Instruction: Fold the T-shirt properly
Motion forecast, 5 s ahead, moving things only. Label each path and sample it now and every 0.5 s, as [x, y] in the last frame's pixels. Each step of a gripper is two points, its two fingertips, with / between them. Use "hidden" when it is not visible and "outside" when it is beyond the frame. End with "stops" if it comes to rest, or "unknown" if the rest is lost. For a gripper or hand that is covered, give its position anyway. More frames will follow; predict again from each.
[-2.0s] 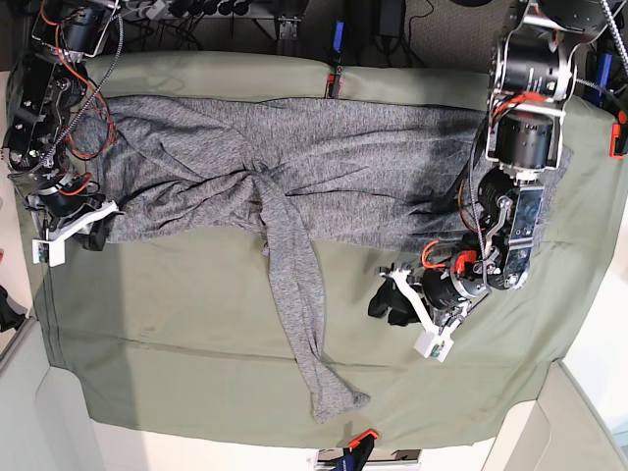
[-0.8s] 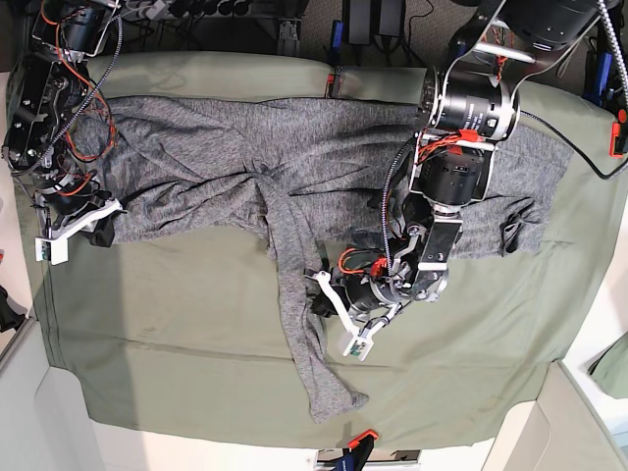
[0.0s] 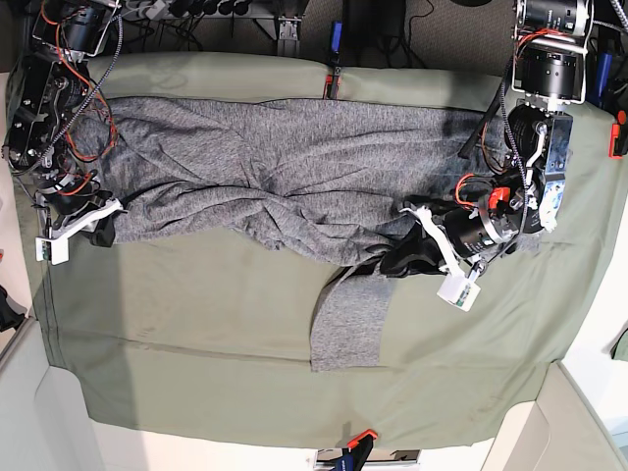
robot's left gripper: [383, 268]/[381, 267] [415, 333]/[384, 318] [400, 322]/[371, 317] [359, 319]/[341, 316] [371, 360]/[369, 359] [453, 284]/[451, 283] [465, 221]/[463, 220] [497, 216]/[473, 211] [533, 231]/[511, 228] [545, 221]/[520, 219] [574, 228]/[547, 226]
robot's right gripper: [104, 246]/[104, 246] [104, 246]/[104, 246] [106, 243]/[106, 243] [110, 235]/[109, 235] [115, 229]/[115, 229] [114, 234]/[113, 234] [113, 236]/[112, 236] [112, 241]/[111, 241] [108, 279]/[108, 278] [121, 218]/[120, 218] [122, 211]/[122, 211]

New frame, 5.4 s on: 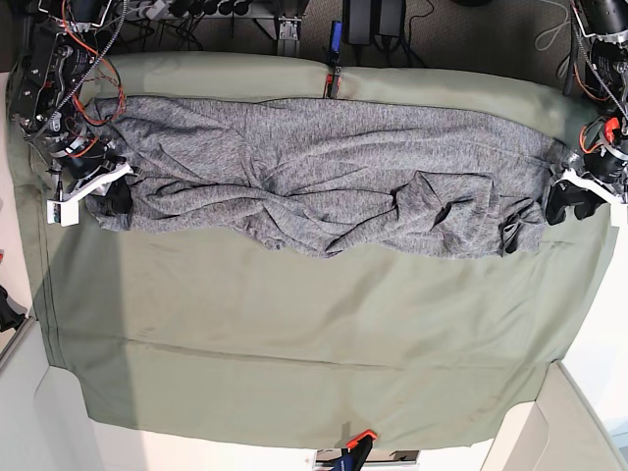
grey long-sleeved T-shirt: [325, 176] [325, 176] [323, 176] [318, 176] [314, 176] [316, 176] [311, 176] [292, 174] [265, 172] stops
robot's left gripper: [575, 218]/[547, 223] [566, 210]/[548, 222] [548, 194]/[532, 205] [523, 190]/[507, 196] [498, 197]/[479, 201] [493, 208]/[490, 208] [517, 247]/[514, 246] [408, 203]/[405, 199] [365, 227]/[346, 210] [321, 202]/[295, 165] [290, 206]/[264, 167]
robot's right gripper: [123, 210]/[122, 210] [123, 210]/[122, 209] [123, 209]/[122, 209] [123, 210]/[123, 209] [123, 209]/[123, 209] [123, 210]/[123, 210] [124, 210]/[123, 210] [124, 210]/[123, 210] [130, 211]/[128, 210] [129, 224]/[101, 216] [87, 224]/[57, 216]

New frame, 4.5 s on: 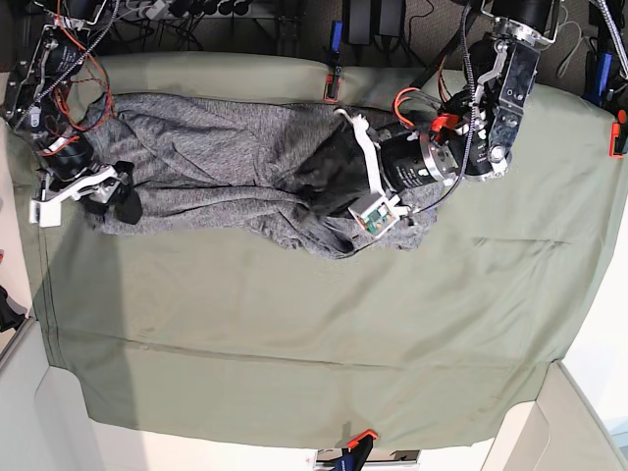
grey long-sleeved T-shirt: [263, 172] [263, 172] [263, 172] [257, 172] [243, 173] [251, 174] [289, 179] [303, 178] [308, 176] stops
robot's left gripper: [321, 202]/[295, 165] [290, 206]/[264, 167] [319, 227]/[290, 192] [365, 245]/[334, 213] [424, 262]/[391, 238] [434, 215]/[403, 190] [448, 194]/[418, 168] [449, 182]/[419, 156] [448, 172]/[418, 146] [421, 165]/[420, 164] [330, 134]/[329, 133]
robot's right gripper: [129, 224]/[101, 216] [87, 224]/[57, 216] [132, 201]/[102, 195] [124, 195]/[123, 195] [65, 219]/[64, 219] [96, 234]/[96, 233] [273, 258]/[272, 258] [416, 186]/[406, 194] [444, 205]/[410, 236] [273, 294]/[273, 294] [199, 288]/[199, 288]

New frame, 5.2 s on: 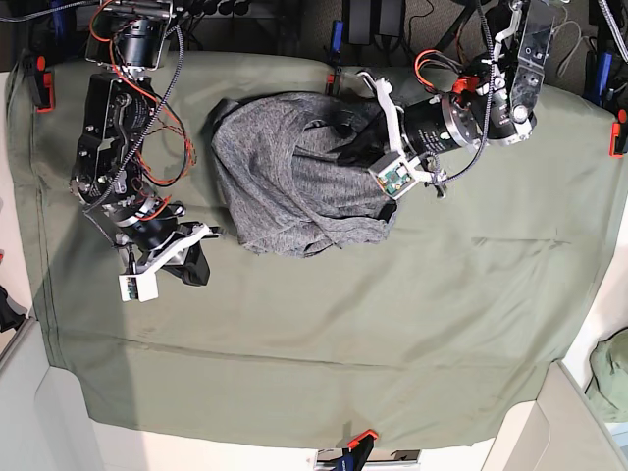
grey long-sleeved T-shirt: [307, 173] [310, 172] [311, 171] [311, 171] [311, 171] [311, 171] [310, 171] [306, 175] [322, 189] [335, 199] [342, 203]
robot's left gripper: [336, 157]/[335, 155] [395, 147]/[394, 145] [414, 170]/[413, 169] [404, 105]/[403, 104] [405, 106]/[404, 104] [390, 101]/[389, 100] [393, 118]/[392, 117] [388, 156]/[387, 155] [401, 216]/[400, 215] [432, 279]/[431, 278] [432, 212]/[431, 211]
robot's right gripper: [201, 285]/[201, 285] [199, 285]/[199, 285] [193, 287]/[193, 287] [191, 295]/[191, 295] [189, 303]/[189, 303] [191, 298]/[191, 298] [193, 296]/[193, 296] [225, 290]/[225, 290] [222, 290]/[222, 290] [227, 273]/[227, 273] [249, 269]/[249, 269]

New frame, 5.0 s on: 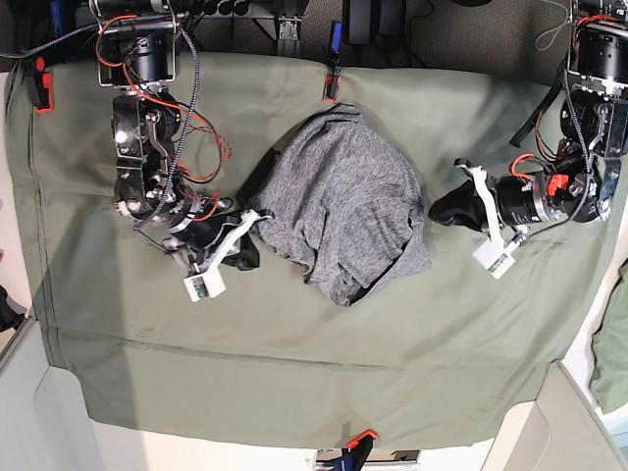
grey long-sleeved T-shirt: [342, 203] [343, 204] [341, 209] [334, 222] [329, 222] stops
robot's left gripper: [432, 212]/[431, 211] [413, 201]/[412, 200] [405, 234]/[404, 234] [364, 276]/[363, 276] [357, 287]/[356, 286] [361, 315]/[360, 314] [322, 286]/[321, 285] [308, 344]/[307, 343] [371, 281]/[371, 280] [487, 201]/[486, 200] [502, 59]/[501, 58]
robot's right gripper: [249, 269]/[249, 269] [258, 261]/[258, 261] [262, 251]/[262, 252] [267, 236]/[267, 236] [275, 234]/[275, 234] [212, 250]/[212, 250] [197, 241]/[197, 241] [199, 239]/[199, 239] [173, 226]/[173, 226] [123, 167]/[123, 167] [119, 61]/[119, 61]

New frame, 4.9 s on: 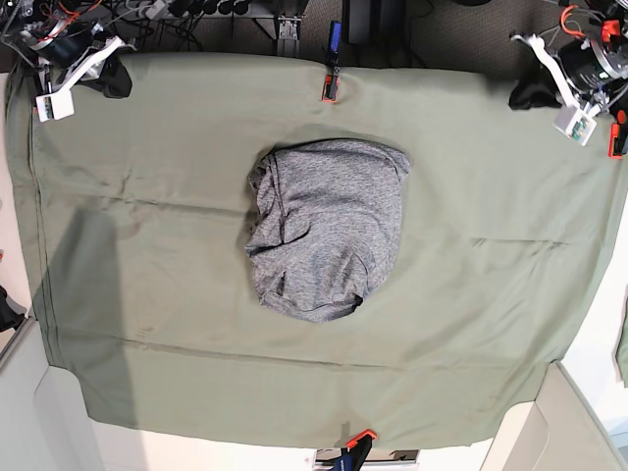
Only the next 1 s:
robot's left gripper: [508, 99]/[506, 98] outside outside
robot's right gripper: [114, 89]/[114, 89] outside outside

